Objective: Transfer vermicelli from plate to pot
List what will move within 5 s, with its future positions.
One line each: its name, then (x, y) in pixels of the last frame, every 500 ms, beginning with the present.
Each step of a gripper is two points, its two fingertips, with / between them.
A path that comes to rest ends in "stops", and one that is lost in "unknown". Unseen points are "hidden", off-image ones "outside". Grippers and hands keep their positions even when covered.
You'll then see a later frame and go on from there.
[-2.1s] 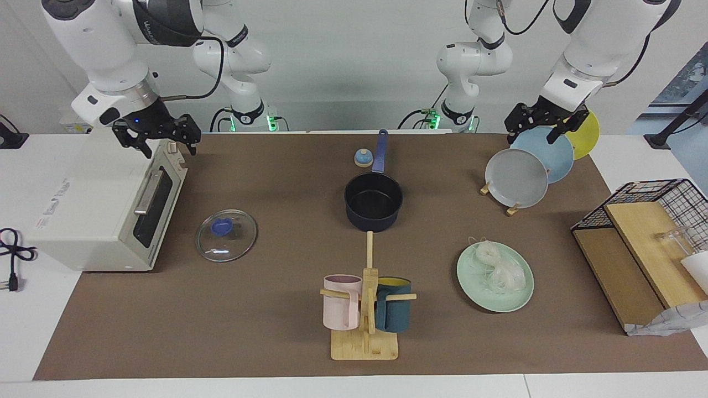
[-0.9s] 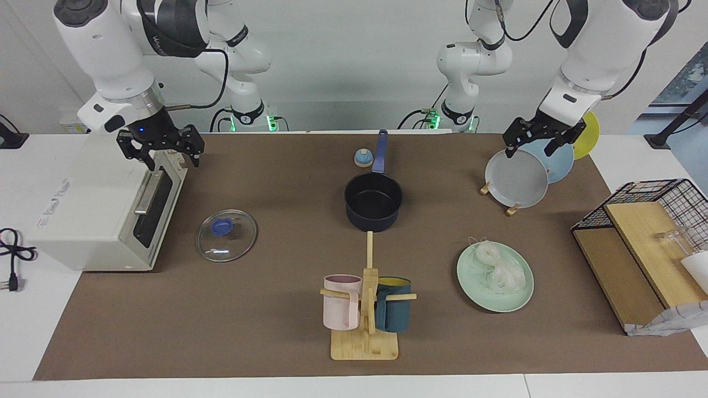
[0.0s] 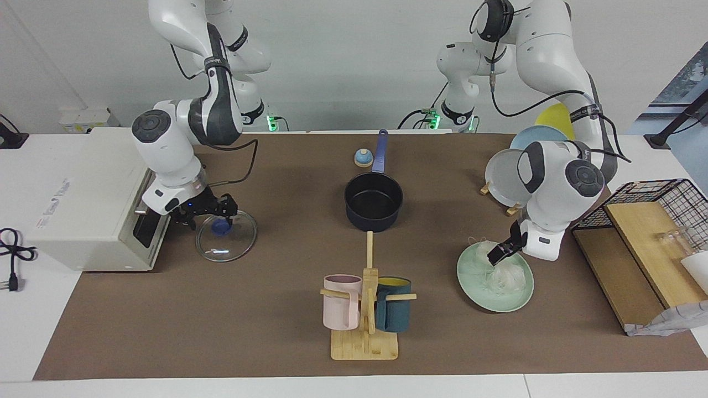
white vermicelli bundle: (498, 266) (499, 266) (500, 267) (504, 262) (491, 215) (431, 154) (372, 168) (370, 199) (373, 205) stops
glass lid with blue knob: (227, 235) (227, 235) (227, 235) (227, 235) (229, 231) (238, 219) (247, 201) (258, 200) (277, 198) (307, 193) (369, 182)
robot's left gripper: (495, 265)/(519, 251) (495, 276)/(518, 262) (498, 278)/(514, 269) (512, 277)/(517, 274) (507, 220)/(511, 218) (431, 151)/(436, 150) (367, 170)/(372, 169) (369, 200)/(373, 199) (370, 206)/(381, 205) (443, 180)/(474, 175) (499, 150)/(534, 148)
robot's right gripper: (196, 228)/(230, 223) (210, 231)/(241, 225) (206, 233)/(237, 225) (212, 233)/(234, 228) (213, 230)/(235, 224) (223, 217)/(247, 209) (236, 197)/(261, 190) (241, 197)/(266, 190) (262, 194)/(286, 189) (294, 187)/(318, 183) (362, 173)/(384, 170)

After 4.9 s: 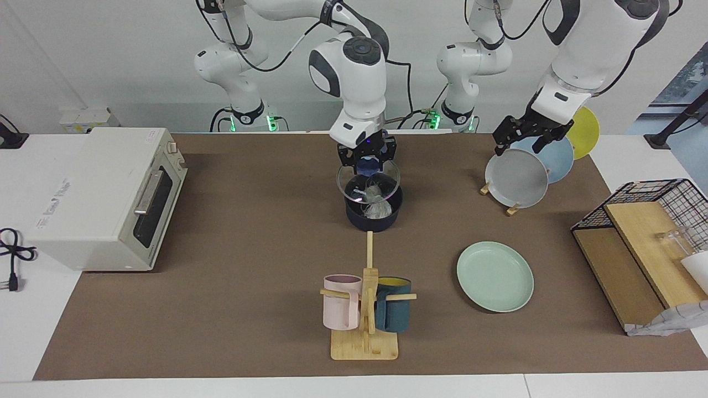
glass lid with blue knob: (368, 179) (372, 188) (374, 195) stops
robot's left gripper: (500, 153)/(534, 151) (500, 152)/(535, 150) (504, 147)/(539, 145) (504, 147)/(540, 145) (508, 149)/(544, 147) stops
robot's right gripper: (355, 173)/(377, 170) (361, 181)/(383, 179) (363, 187)/(385, 185) (362, 191)/(384, 188) (362, 191)/(384, 188) (339, 196)/(372, 194) (245, 182)/(284, 181) (183, 158)/(224, 158) (175, 148)/(214, 149) (160, 158)/(200, 157) (145, 161)/(185, 159)

